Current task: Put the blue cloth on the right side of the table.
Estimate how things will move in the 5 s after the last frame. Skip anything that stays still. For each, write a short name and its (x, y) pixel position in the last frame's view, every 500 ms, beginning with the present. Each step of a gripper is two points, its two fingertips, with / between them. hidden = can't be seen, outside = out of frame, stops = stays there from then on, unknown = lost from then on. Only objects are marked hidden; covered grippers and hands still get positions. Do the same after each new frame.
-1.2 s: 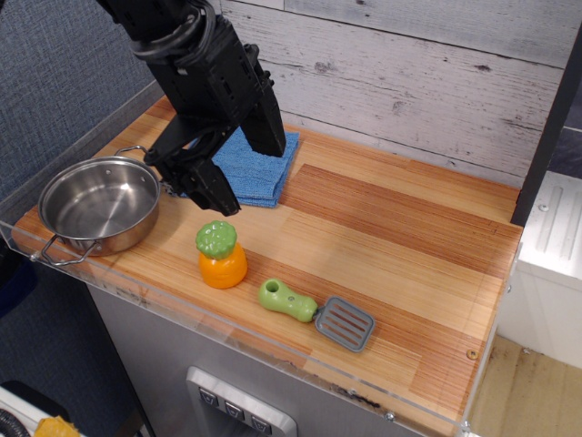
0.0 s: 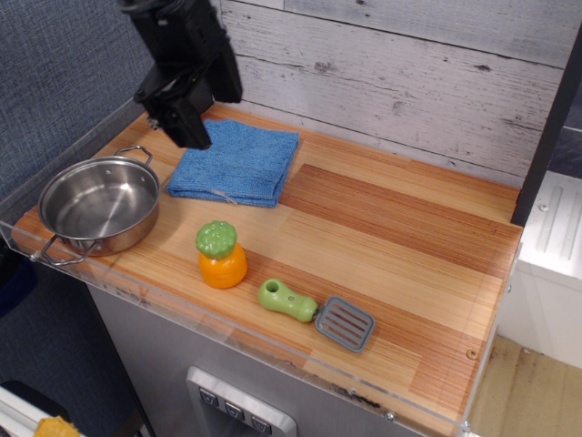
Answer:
blue cloth: (236, 163) (236, 163) (236, 163) (237, 163) (237, 163) (266, 169) (314, 179) (386, 204) (416, 217) (440, 228) (440, 228)
black gripper: (197, 147)/(230, 100) (197, 152)/(223, 111) (206, 164)/(230, 126) (213, 175)/(235, 140) (212, 181)/(232, 148) (239, 189)/(259, 156) (286, 197)/(306, 164) (356, 219)/(381, 184) (388, 231)/(418, 196) (415, 234)/(449, 198) (415, 201)/(450, 161)

